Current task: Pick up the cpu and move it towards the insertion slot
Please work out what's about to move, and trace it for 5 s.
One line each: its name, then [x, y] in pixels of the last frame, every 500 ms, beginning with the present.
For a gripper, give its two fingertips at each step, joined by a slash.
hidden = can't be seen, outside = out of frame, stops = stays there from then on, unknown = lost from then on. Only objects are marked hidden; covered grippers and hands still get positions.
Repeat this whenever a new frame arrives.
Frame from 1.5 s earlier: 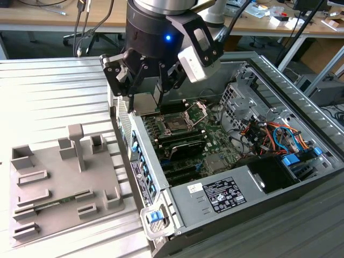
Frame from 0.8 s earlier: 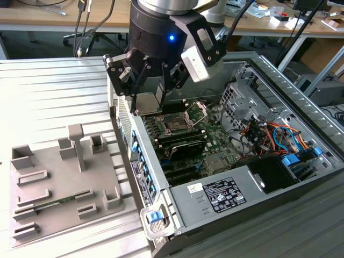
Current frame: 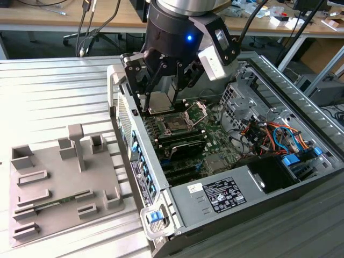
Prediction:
square silver CPU chip: [160, 103] [162, 102] [164, 102] [166, 102] [169, 102] [171, 101] [173, 101] [175, 101] [178, 100] [180, 100] [182, 100]
gripper: [169, 103]/[147, 107] [171, 103]/[149, 106] [173, 102]/[151, 106] [175, 102]/[153, 106] [177, 102]/[156, 105] [179, 101]/[158, 105] [182, 101]/[161, 105] [184, 101]/[163, 104] [186, 101]/[165, 104] [188, 100]/[167, 104] [190, 100]/[169, 104]

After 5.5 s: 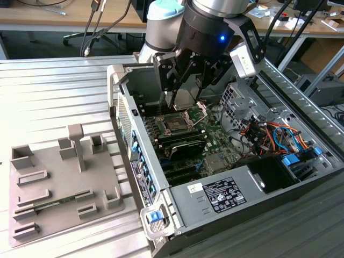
square silver CPU chip: [184, 99] [186, 99] [189, 99] [191, 99] [193, 98] [195, 98] [197, 98] [200, 97] [202, 97] [204, 97] [206, 96]
gripper: [191, 100]/[171, 103] [193, 99]/[173, 103] [196, 99]/[176, 102] [198, 99]/[178, 102] [200, 98]/[181, 102] [202, 98]/[183, 102] [204, 98]/[185, 101] [206, 98]/[187, 101] [208, 97]/[189, 101] [210, 97]/[191, 100] [212, 97]/[193, 100]

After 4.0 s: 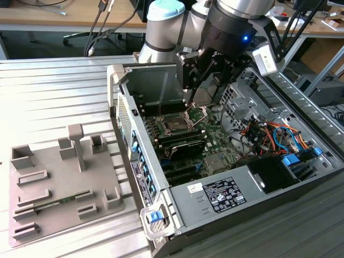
square silver CPU chip: [202, 97] [204, 97] [206, 96] [208, 96] [210, 96] [212, 96] [213, 96] [214, 96] [215, 96] stops
gripper: [208, 97]/[189, 101] [210, 97]/[191, 100] [212, 97]/[193, 100] [214, 97]/[196, 100] [216, 96]/[198, 99] [217, 96]/[199, 99] [219, 96]/[201, 99] [220, 96]/[202, 99] [221, 96]/[203, 99] [222, 95]/[205, 98] [224, 95]/[206, 98]

